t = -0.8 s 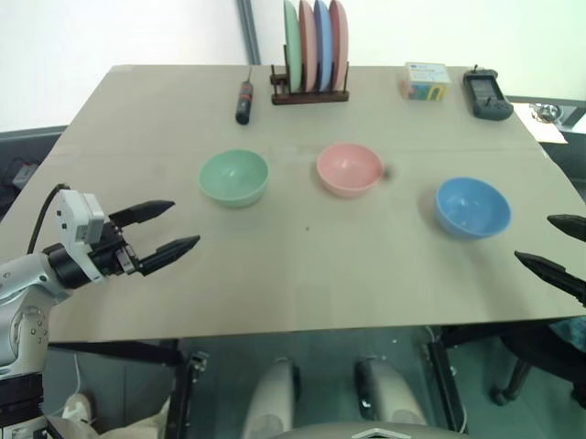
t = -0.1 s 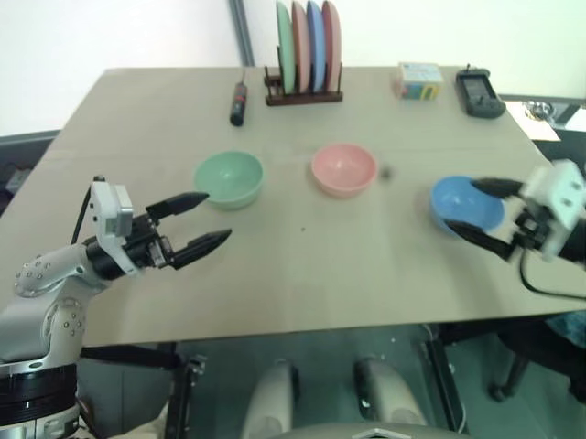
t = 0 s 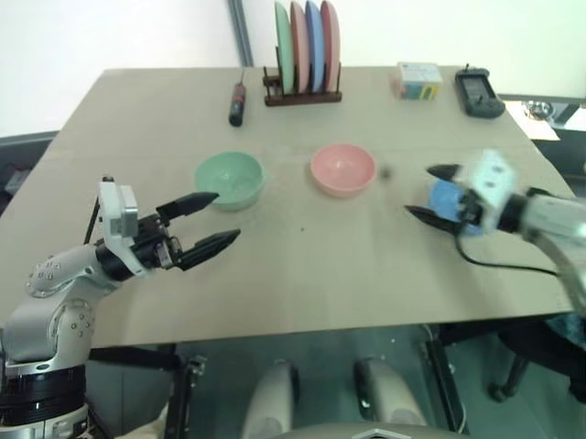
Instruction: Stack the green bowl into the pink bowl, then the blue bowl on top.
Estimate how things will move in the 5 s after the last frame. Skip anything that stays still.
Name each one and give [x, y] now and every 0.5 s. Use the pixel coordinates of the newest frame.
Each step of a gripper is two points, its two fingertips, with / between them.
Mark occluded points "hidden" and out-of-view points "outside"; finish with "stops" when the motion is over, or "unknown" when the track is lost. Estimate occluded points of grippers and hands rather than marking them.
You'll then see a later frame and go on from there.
pink bowl: [346, 169] [346, 169] [337, 167] [339, 218] stops
green bowl: [231, 178] [231, 178] [231, 178] [231, 178] [231, 178] [228, 178] [274, 163] [342, 183] [338, 206] [340, 215] [342, 216]
blue bowl: [470, 207] [470, 207] [470, 207] [470, 207] [470, 207] [470, 207] [470, 207] [470, 207] [470, 207] [475, 206] [465, 194]
left gripper: [219, 195]/[241, 230] [204, 209]/[231, 247] [196, 207]/[226, 242] [202, 190]/[240, 219] [229, 180]/[249, 199] [234, 183]/[244, 203] [282, 176]/[294, 195] [337, 209]/[343, 219] [326, 188]/[332, 213] [290, 186]/[298, 227] [269, 192]/[278, 241]
right gripper: [426, 169]/[404, 207] [339, 175]/[333, 196] [327, 192]/[323, 201] [324, 228]/[323, 268] [368, 159]/[346, 208] [373, 152]/[349, 201] [386, 160]/[362, 206] [503, 229]/[463, 273] [481, 205]/[444, 246] [457, 205]/[432, 228] [440, 204]/[425, 214]

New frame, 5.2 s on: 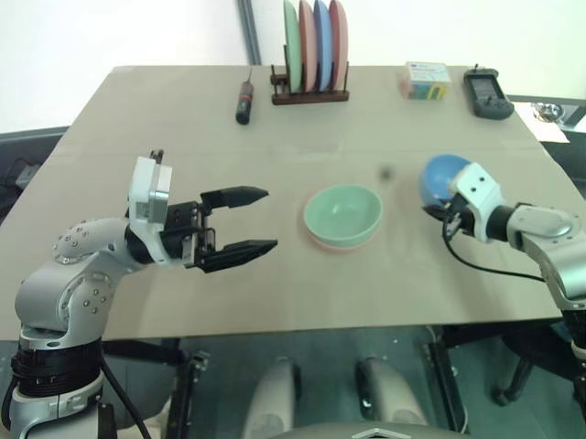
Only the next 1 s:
blue bowl: [456, 187] [368, 180] [343, 205]
left gripper: [269, 193]/[278, 242] [256, 210]/[272, 253] [226, 221]/[248, 260]
right gripper: [437, 200]/[422, 208] [361, 193]/[347, 219] [383, 206]/[370, 252]

